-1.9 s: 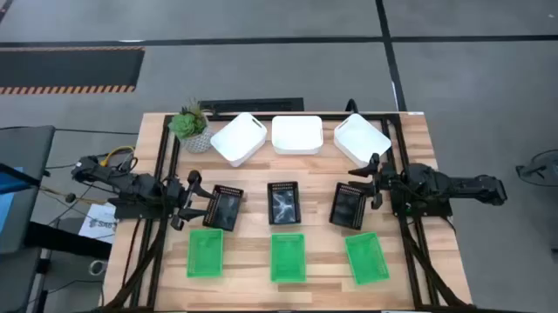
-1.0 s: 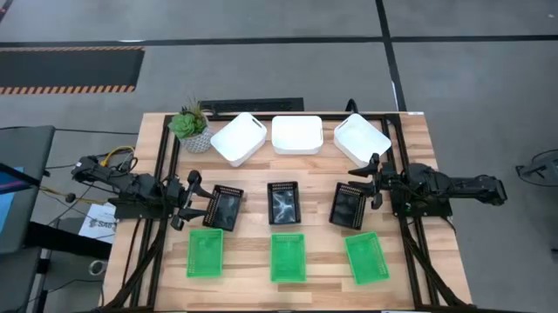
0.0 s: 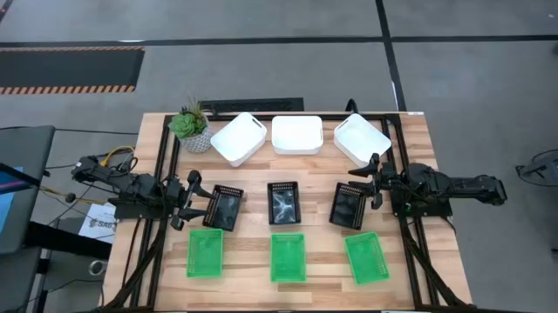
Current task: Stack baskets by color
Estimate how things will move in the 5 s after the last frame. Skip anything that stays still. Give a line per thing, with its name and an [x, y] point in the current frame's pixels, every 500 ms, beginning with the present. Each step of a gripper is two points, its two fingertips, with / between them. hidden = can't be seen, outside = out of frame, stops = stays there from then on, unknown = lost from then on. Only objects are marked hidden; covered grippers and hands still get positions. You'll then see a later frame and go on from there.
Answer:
robot's left gripper: [216, 199]/[211, 213] [216, 198]/[211, 212] [216, 196]/[212, 209] [215, 189]/[212, 202] [215, 188]/[212, 200] [215, 179]/[214, 190] [206, 166]/[205, 176] [217, 175]/[220, 183] [224, 178]/[230, 185] stops
robot's right gripper: [347, 182]/[348, 171] [347, 182]/[348, 171] [347, 182]/[348, 171] [348, 180]/[348, 169] [348, 178]/[349, 168] [353, 173]/[352, 164] [372, 158]/[369, 149] [360, 161]/[364, 155] [372, 181]/[382, 178] [350, 157]/[359, 152] [350, 159]/[357, 152]

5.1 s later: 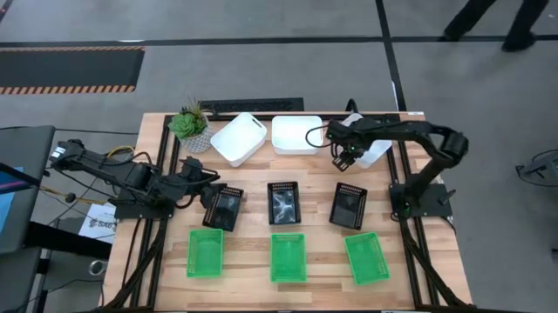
white plastic basket: [362, 140] [363, 135] [352, 111] [307, 108] [304, 116] [302, 125] [300, 128] [299, 130] stops
robot's right gripper: [350, 160]/[356, 153] [354, 156]/[354, 155] [335, 130]/[335, 130] [301, 132]/[301, 132] [300, 147]/[300, 147] [302, 149]/[302, 149] [302, 149]/[302, 148] [302, 150]/[302, 146] [299, 146]/[300, 136] [262, 144]/[263, 131] [238, 150]/[239, 138]

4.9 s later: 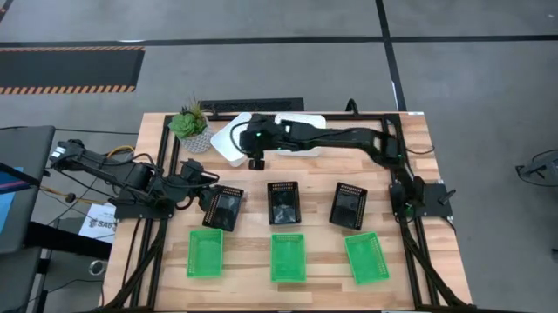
white plastic basket: [238, 139] [238, 139] [238, 139] [237, 138] [237, 137] [237, 137] [240, 129] [244, 121] [247, 112] [308, 105] [325, 119]
robot's right gripper: [241, 149]/[242, 137] [243, 163]/[243, 152] [245, 161]/[244, 153] [245, 159]/[244, 150] [245, 155]/[243, 146] [245, 156]/[243, 148] [246, 158]/[245, 152] [245, 150]/[245, 150] [239, 129]/[239, 129] [298, 110]/[298, 110] [317, 141]/[317, 141]

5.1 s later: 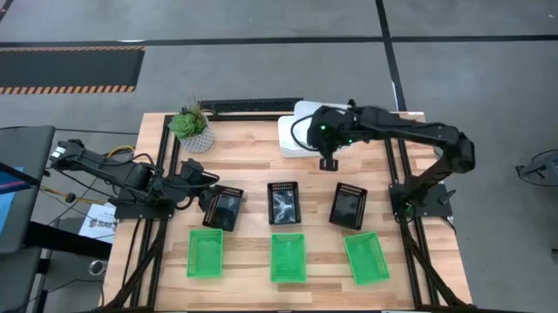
white plastic basket: [323, 124] [307, 127] [303, 135] stops
black mesh basket: [348, 206] [348, 206] [348, 206] [348, 206] [348, 206] [348, 206] [348, 206] [348, 206] [348, 206] [351, 210] [340, 195]
robot's right gripper: [313, 144]/[313, 144] [299, 143]/[299, 143] [295, 152]/[295, 152] [295, 151]/[295, 146] [302, 142]/[304, 129] [347, 151]/[352, 138] [368, 189]/[377, 178] [364, 204]/[375, 197] [358, 206]/[370, 203] [361, 202]/[367, 201] [353, 186]/[353, 186]

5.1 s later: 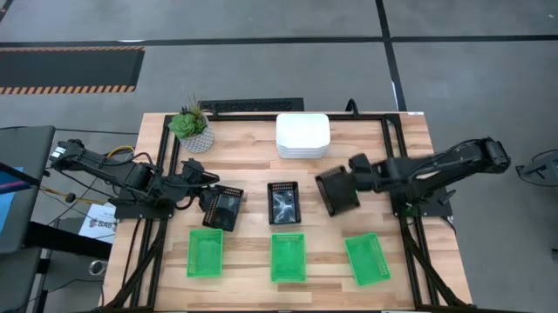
black mesh basket: [337, 190] [293, 178] [288, 190] [283, 201] [282, 205] [283, 206] [286, 205] [295, 203] [301, 199] stops
black mesh basket: [283, 203] [283, 203] [283, 203] [283, 204] [283, 206] [283, 207] [286, 206] [295, 204] [301, 200] stops
robot's right gripper: [345, 178]/[346, 178] [304, 167]/[304, 167] [293, 185]/[293, 185] [293, 191]/[293, 191] [291, 193]/[295, 192] [296, 189]/[303, 186] [292, 204]/[299, 200] [304, 189]/[309, 186] [305, 174]/[310, 170] [298, 219]/[301, 215] [300, 232]/[303, 227]

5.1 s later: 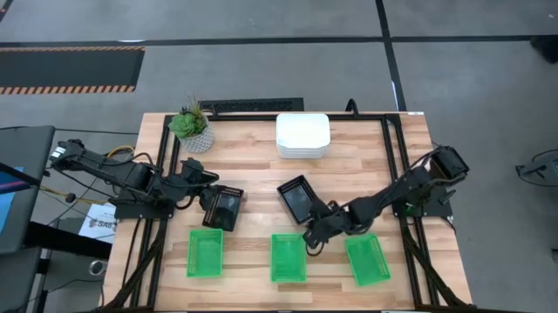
black mesh basket: [301, 199] [295, 187] [294, 186] [293, 185] [293, 184] [293, 184] [294, 183] [296, 180] stops
black mesh basket: [301, 200] [295, 188] [294, 187] [293, 186] [293, 185] [293, 185] [294, 183] [296, 181] stops
black mesh basket: [223, 208] [223, 208] [223, 208] [223, 208] [223, 208] [223, 208] [223, 208] [223, 208] [223, 208] [226, 209] [235, 211]
robot's left gripper: [219, 179]/[225, 186] [219, 179]/[226, 186] [219, 179]/[226, 187] [219, 178]/[225, 185] [219, 180]/[225, 187] [219, 178]/[225, 185] [219, 178]/[225, 185] [216, 180]/[223, 187] [204, 190]/[212, 195] [199, 196]/[208, 200] [222, 205]/[230, 211]
robot's right gripper: [304, 227]/[307, 223] [311, 200]/[315, 197] [324, 178]/[329, 175] [294, 199]/[298, 195] [278, 212]/[281, 208] [280, 217]/[283, 213] [300, 204]/[304, 201] [301, 201]/[305, 198] [286, 207]/[289, 203] [267, 209]/[270, 204] [271, 214]/[274, 209]

